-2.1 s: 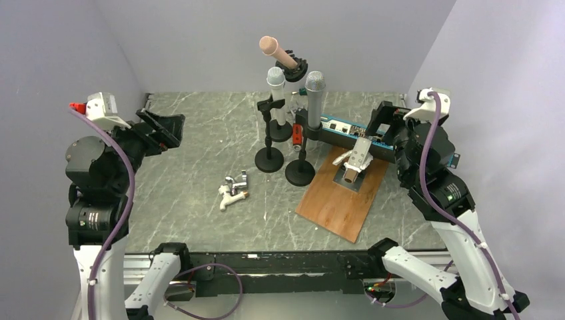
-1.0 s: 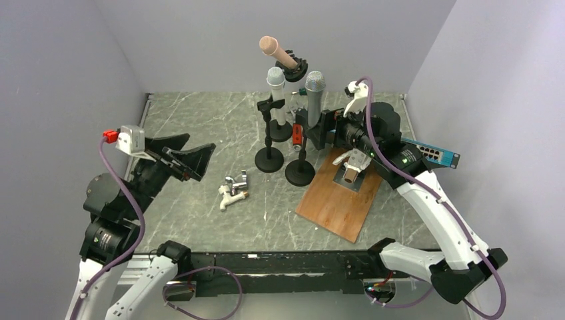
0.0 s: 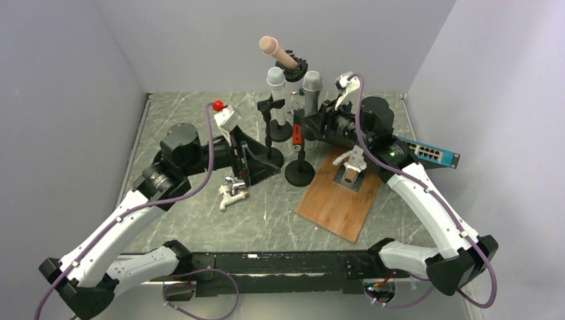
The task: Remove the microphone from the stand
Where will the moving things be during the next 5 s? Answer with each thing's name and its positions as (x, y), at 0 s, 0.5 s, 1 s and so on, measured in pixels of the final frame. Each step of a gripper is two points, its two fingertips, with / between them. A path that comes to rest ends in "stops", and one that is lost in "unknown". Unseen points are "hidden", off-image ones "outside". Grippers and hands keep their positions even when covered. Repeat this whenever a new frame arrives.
grey microphone: (312, 102) (300, 113) (291, 122) (285, 129) (285, 131) (285, 130) (281, 129) (276, 130) (271, 133) stops
black stand with cradle clip: (301, 157) (288, 167) (282, 177) (280, 183) (279, 184) (279, 184) (279, 184) (276, 184) (270, 183) stops
robot's left gripper: (268, 149)/(280, 167) (261, 136)/(279, 152) (249, 139)/(267, 157) (257, 146)/(274, 166) (244, 143)/(265, 160) (231, 142)/(255, 155) (228, 145)/(252, 158) (234, 149)/(256, 163) (246, 152)/(264, 172) (257, 147)/(272, 165) (258, 148)/(273, 167)
robot's right gripper: (303, 118)/(311, 114) (293, 131)/(298, 125) (285, 148)/(287, 140) (273, 158)/(284, 139) (277, 151)/(304, 137) (264, 150)/(296, 138) (273, 137)/(297, 130) (272, 134)/(283, 129) (262, 141)/(270, 133) stops

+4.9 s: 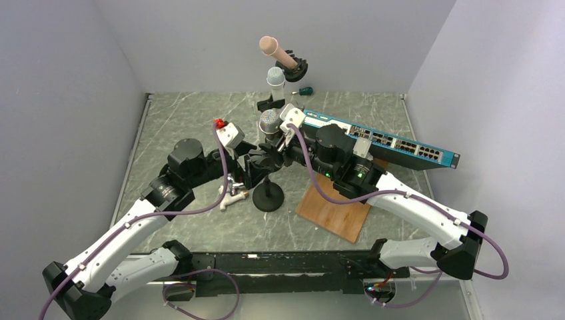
grey microphone: (272, 133) (271, 135) (272, 121) (283, 110) (282, 109) (277, 111) (264, 107) (251, 101) (199, 109) (218, 128) (224, 120)
robot's left gripper: (257, 147)/(273, 167) (264, 156)/(267, 161) (264, 152)/(271, 162) (262, 149)/(275, 166) (258, 145)/(274, 165) (256, 137)/(268, 158) (259, 145)/(266, 156) (247, 141)/(253, 146) (199, 148)/(208, 149) (218, 151)/(224, 150) (222, 134)/(228, 132)
robot's right gripper: (259, 144)/(266, 135) (260, 147)/(266, 138) (258, 134)/(265, 124) (261, 109)/(270, 100) (282, 117)/(292, 110) (252, 124)/(260, 118) (242, 127)/(247, 120) (236, 134)/(253, 117) (273, 125)/(296, 110) (285, 135)/(309, 118) (291, 139)/(315, 123)

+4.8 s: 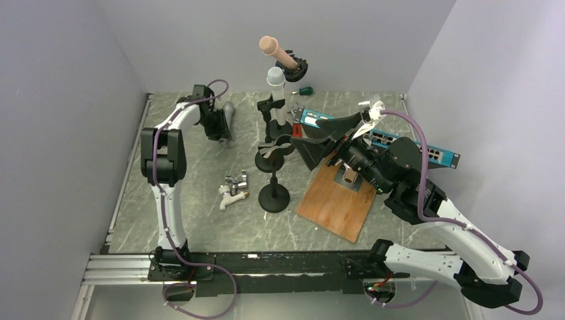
robot's left gripper: (224, 141)/(230, 139) (216, 133)/(222, 131) (212, 135)/(224, 130) (196, 127)/(217, 120) (230, 133)/(243, 135) (257, 149)/(265, 152) (262, 158)/(269, 160) (259, 174)/(269, 174) (253, 166)/(267, 167) (241, 132)/(257, 136) (223, 109)/(244, 115)
robot's right gripper: (292, 137)/(316, 120) (281, 138)/(306, 124) (274, 140)/(300, 126) (290, 142)/(316, 130) (283, 146)/(307, 132) (278, 142)/(295, 130) (276, 148)/(287, 140) (279, 163)/(290, 156) (280, 158)/(300, 147) (286, 116)/(313, 110) (273, 108)/(300, 101)

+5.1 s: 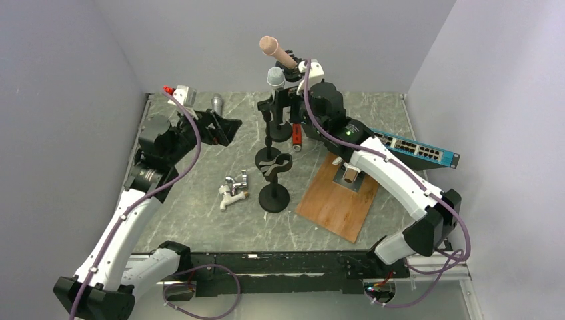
white microphone: (277, 94) (277, 94) (275, 95) (276, 103) (278, 107) (278, 107) (278, 107) (291, 93) (317, 82) (345, 95) (338, 98)
black stand with spring clamp: (269, 141) (269, 141) (267, 141) (269, 149) (270, 152) (270, 152) stops
robot's left gripper: (217, 113)/(240, 120) (216, 111)/(241, 122) (220, 113)/(244, 123) (237, 120)/(259, 133) (236, 120)/(258, 134) (255, 117)/(272, 129) (264, 121)/(267, 123) (260, 119)/(265, 123) (270, 116)/(275, 120) (270, 124)/(276, 128) (270, 132)/(276, 136)
robot's right gripper: (271, 106)/(298, 99) (264, 92)/(288, 84) (267, 92)/(276, 88) (266, 98)/(276, 94) (270, 106)/(280, 102) (269, 106)/(280, 102) (269, 106)/(280, 102) (270, 70)/(281, 67) (315, 77)/(328, 74) (339, 88)/(351, 87) (328, 93)/(340, 91)

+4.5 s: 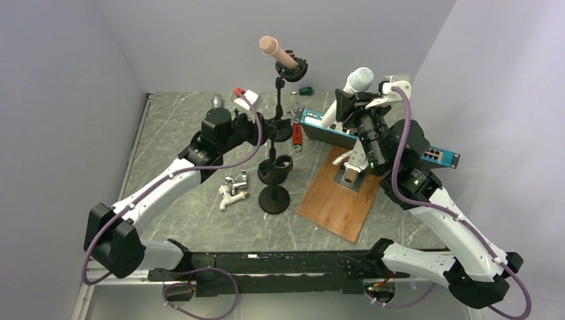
white microphone: (347, 95) (338, 99) (328, 102) (318, 104) (306, 108) (262, 116) (251, 121) (236, 118) (219, 116) (200, 141) (201, 117)
robot's left gripper: (269, 125)/(276, 129) (270, 132)/(276, 136) (269, 139)/(275, 142) (265, 146)/(282, 153) (249, 134)/(266, 147) (246, 140)/(259, 155) (238, 145)/(248, 152) (240, 147)/(247, 151) (213, 141)/(222, 141) (192, 155)/(199, 152) (197, 124)/(204, 123)
robot's right gripper: (339, 89)/(351, 87) (327, 93)/(339, 91) (317, 95)/(329, 93) (310, 98)/(321, 95) (296, 102)/(306, 99) (249, 117)/(255, 114) (239, 125)/(243, 122) (236, 128)/(243, 124) (256, 124)/(277, 115) (280, 119)/(305, 110) (292, 119)/(319, 110)

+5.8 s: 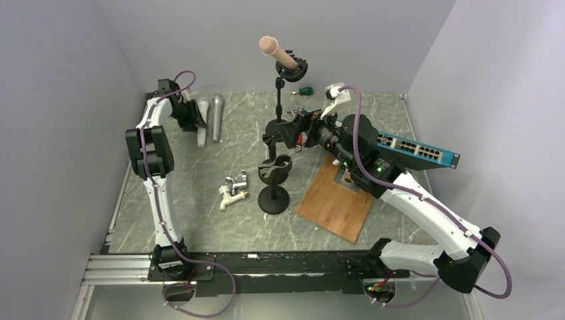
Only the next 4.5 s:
pink microphone: (278, 53) (278, 53) (278, 53) (278, 53) (278, 53) (278, 53) (278, 53) (273, 54) (270, 51) (273, 35)
robot's left gripper: (199, 131)/(207, 127) (195, 128)/(206, 122) (205, 101)/(218, 97) (221, 105)/(236, 101) (220, 101)/(234, 97) (222, 102)/(234, 97) (216, 99)/(227, 93) stops
robot's right gripper: (277, 124)/(302, 116) (274, 120)/(299, 113) (278, 101)/(308, 93) (275, 93)/(303, 78) (278, 79)/(301, 60) (270, 65)/(289, 48) (273, 58)/(285, 48) (271, 59)/(278, 51) (267, 56)/(275, 48) (264, 41)/(273, 32)

